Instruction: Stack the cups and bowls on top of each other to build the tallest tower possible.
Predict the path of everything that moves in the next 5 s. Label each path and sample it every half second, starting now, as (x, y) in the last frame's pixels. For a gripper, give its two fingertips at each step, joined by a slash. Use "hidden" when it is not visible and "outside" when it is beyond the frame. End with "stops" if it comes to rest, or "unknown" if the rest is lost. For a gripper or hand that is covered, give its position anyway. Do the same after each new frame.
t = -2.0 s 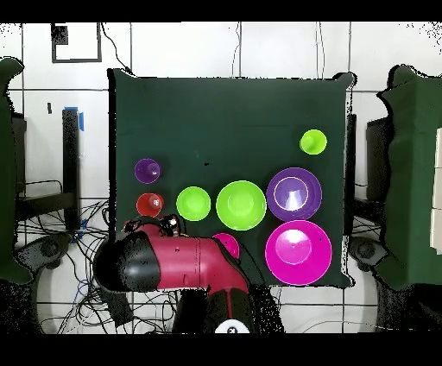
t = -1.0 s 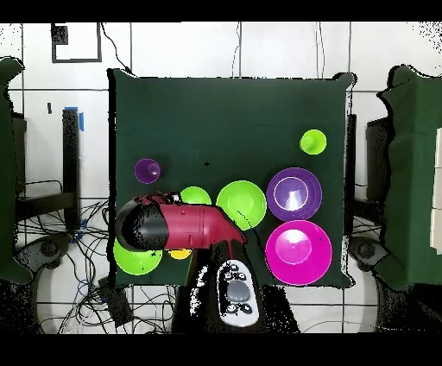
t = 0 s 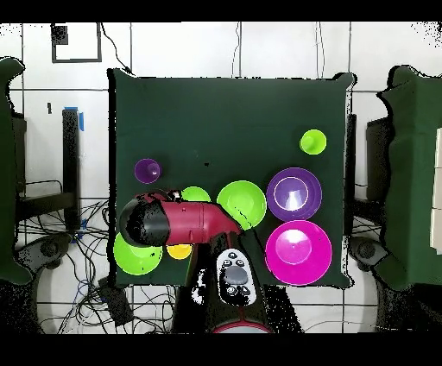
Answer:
gripper: (157, 195)/(171, 192) (162, 193)/(176, 191) (174, 194)/(188, 192) (186, 194)/(200, 193) (207, 195)/(221, 195) (213, 198)/(226, 198) (212, 199)/(225, 198) (211, 198)/(224, 196) (211, 200)/(224, 198) (215, 205)/(228, 203) (221, 205)/(234, 206)

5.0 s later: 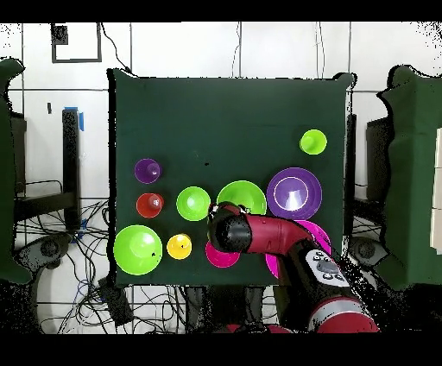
small green bowl: (193, 204) (193, 204) (193, 204) (193, 204) (193, 204) (194, 204) (197, 206) (200, 206) (207, 203) (208, 200) (207, 200)
gripper: (221, 205)/(234, 206) (224, 203)/(237, 205) (225, 204)/(237, 209) (213, 204)/(226, 210) (207, 207)/(219, 212) (209, 209)/(221, 214) (214, 206)/(224, 212) (216, 204)/(227, 210) (223, 200)/(227, 202) (224, 197)/(227, 198) (226, 192)/(226, 192)

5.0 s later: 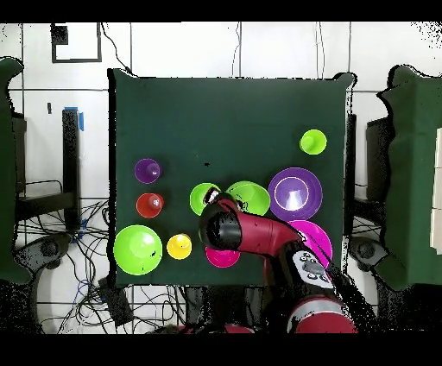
large green bowl: (245, 204) (243, 204) (235, 201) (230, 190) (231, 175) (231, 159) (231, 152) (229, 148) (225, 147) (225, 145) (225, 138)
gripper: (225, 192)/(225, 192) (220, 192)/(220, 192) (210, 189)/(210, 189) (205, 178)/(205, 178) (205, 161)/(205, 161) (206, 147)/(206, 147) (207, 140)/(207, 140) (203, 137)/(203, 137) (201, 137)/(201, 137) (202, 133)/(202, 133) (201, 125)/(201, 125)

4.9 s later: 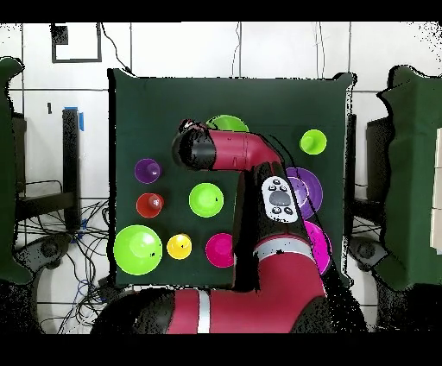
large green bowl: (226, 138) (222, 136) (219, 131) (214, 125) stops
gripper: (202, 127)/(202, 127) (199, 124)/(199, 124) (192, 122)/(205, 127) (191, 122)/(204, 127) (192, 118)/(204, 123) (191, 114)/(205, 119) (189, 124)/(203, 129) (188, 151)/(203, 156) (187, 179)/(200, 184) (194, 189)/(206, 194) (195, 189)/(208, 195)

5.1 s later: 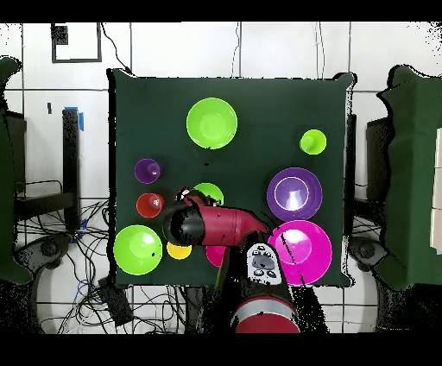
gripper: (195, 190)/(208, 195) (196, 191)/(208, 197) (203, 186)/(215, 192) (218, 183)/(230, 190) (218, 183)/(229, 190) (227, 179)/(239, 187) (247, 174)/(258, 182) (252, 175)/(263, 182) (254, 174)/(264, 181) (255, 175)/(266, 181) (258, 169)/(270, 176)

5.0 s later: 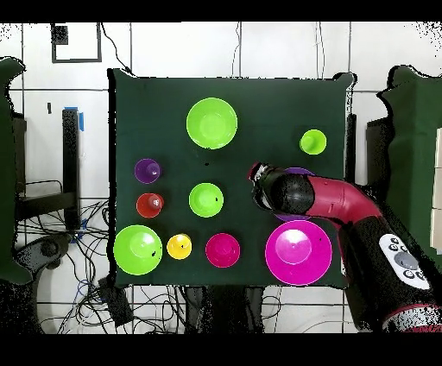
large purple bowl: (294, 195) (294, 195) (294, 195) (294, 195) (294, 195) (294, 195) (294, 195) (295, 194) (299, 193) (302, 191) (297, 177)
gripper: (258, 169)/(270, 176) (265, 167)/(276, 173) (267, 169)/(279, 174) (265, 173)/(277, 177) (263, 180)/(274, 183) (263, 182)/(274, 186) (266, 177)/(278, 181) (266, 177)/(277, 181) (274, 177)/(277, 178) (276, 175)/(279, 176) (279, 167)/(279, 167)

